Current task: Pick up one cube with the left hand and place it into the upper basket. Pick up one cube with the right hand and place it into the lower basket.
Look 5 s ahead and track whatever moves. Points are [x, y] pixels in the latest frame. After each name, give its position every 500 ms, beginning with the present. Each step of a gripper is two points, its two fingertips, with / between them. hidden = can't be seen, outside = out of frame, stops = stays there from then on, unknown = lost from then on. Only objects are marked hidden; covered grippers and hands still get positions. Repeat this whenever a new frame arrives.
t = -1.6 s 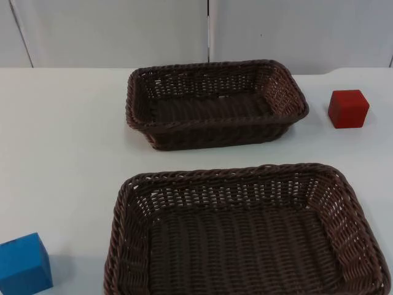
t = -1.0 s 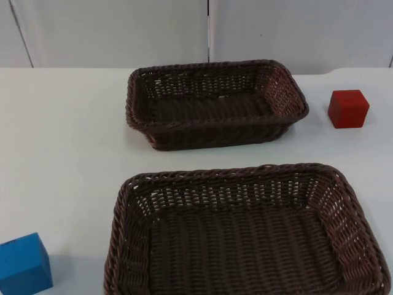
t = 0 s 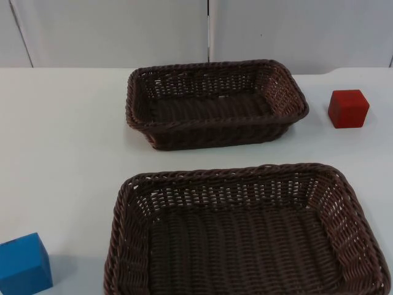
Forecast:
blue cube: [22, 265] [22, 265] [22, 265] [22, 265] [22, 265] [22, 265] [22, 265] [19, 263] [14, 258] [9, 246] [3, 209]
left gripper: outside outside outside [52, 208]/[0, 227] [58, 185]/[0, 208] [62, 214]/[0, 234] [66, 244]/[0, 260] [59, 253]/[0, 266] [45, 247]/[0, 259] [33, 236]/[0, 246] [23, 199]/[0, 207]

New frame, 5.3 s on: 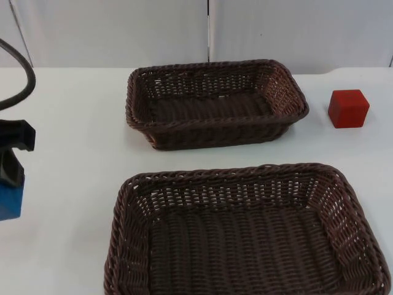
blue cube: [1, 194] [4, 194] [31, 150] [66, 106] [111, 78] [153, 67] [186, 70] [196, 93] [196, 100] [196, 107] [200, 105]
left gripper: [20, 184]/[0, 192] [27, 185]/[0, 191] [60, 141]/[3, 147] [94, 100]/[41, 104] [133, 70]/[85, 74] [174, 60]/[131, 64] [204, 64]/[166, 67] [214, 87]/[176, 90] [214, 93]/[176, 97] [214, 101]/[176, 103] [221, 84]/[180, 90]

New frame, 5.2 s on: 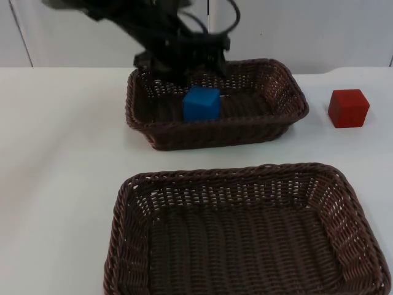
left gripper: [224, 77]/[181, 85] [221, 24]/[175, 32] outside outside outside outside outside [19, 53]/[0, 66] [17, 58]/[0, 70] stops

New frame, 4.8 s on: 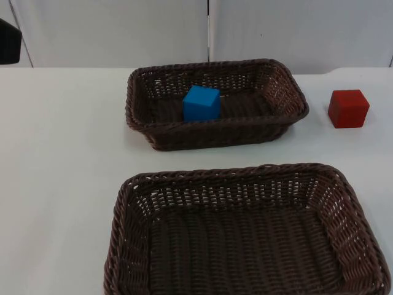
red cube: [348, 109] [348, 109] [348, 109] [348, 109] [348, 109] [348, 109] [348, 109] [348, 109] [357, 82] [371, 38] [385, 9]
right gripper: outside outside outside outside [367, 49]/[392, 52] [345, 77]/[392, 80] [328, 95]/[382, 95] [323, 104]/[372, 103] [335, 80]/[377, 80] [353, 34]/[388, 35] outside

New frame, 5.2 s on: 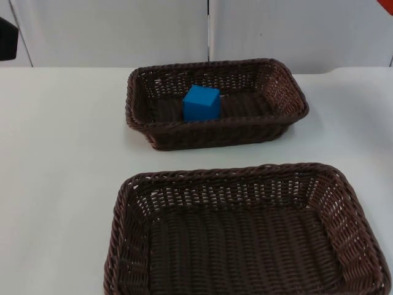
red cube: [391, 2] hidden [372, 4] [328, 50] [305, 91] [283, 131] [260, 172] [251, 198] [242, 224] [237, 239] [237, 239]
right gripper: outside outside [359, 2]/[392, 0] [307, 52]/[346, 33] [285, 94]/[323, 75] [264, 136]/[301, 117] [242, 178]/[278, 160] [232, 207]/[271, 188] [223, 237]/[263, 217] [215, 228]/[257, 208] [223, 131]/[273, 114]

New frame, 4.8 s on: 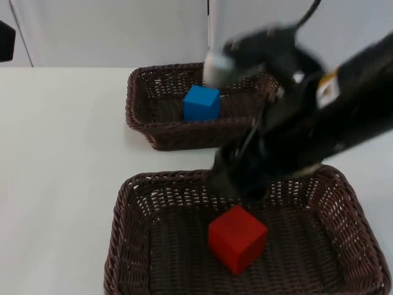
right gripper: [212, 187]/[255, 171] [241, 47]/[301, 28] outside outside outside outside outside outside outside outside outside

